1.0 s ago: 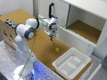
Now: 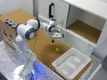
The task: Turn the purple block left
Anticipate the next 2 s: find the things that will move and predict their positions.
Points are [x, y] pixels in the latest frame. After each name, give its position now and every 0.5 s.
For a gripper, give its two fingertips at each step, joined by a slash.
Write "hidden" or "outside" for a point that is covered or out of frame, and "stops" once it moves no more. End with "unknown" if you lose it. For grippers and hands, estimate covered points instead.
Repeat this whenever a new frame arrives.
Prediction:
dark purple block: [53, 41] [52, 43] [51, 44] [50, 44] [50, 45]
gripper: [55, 39]/[52, 39] [53, 40]/[51, 41] [52, 41]/[51, 42] [52, 42]/[50, 43] [53, 40]/[49, 41]

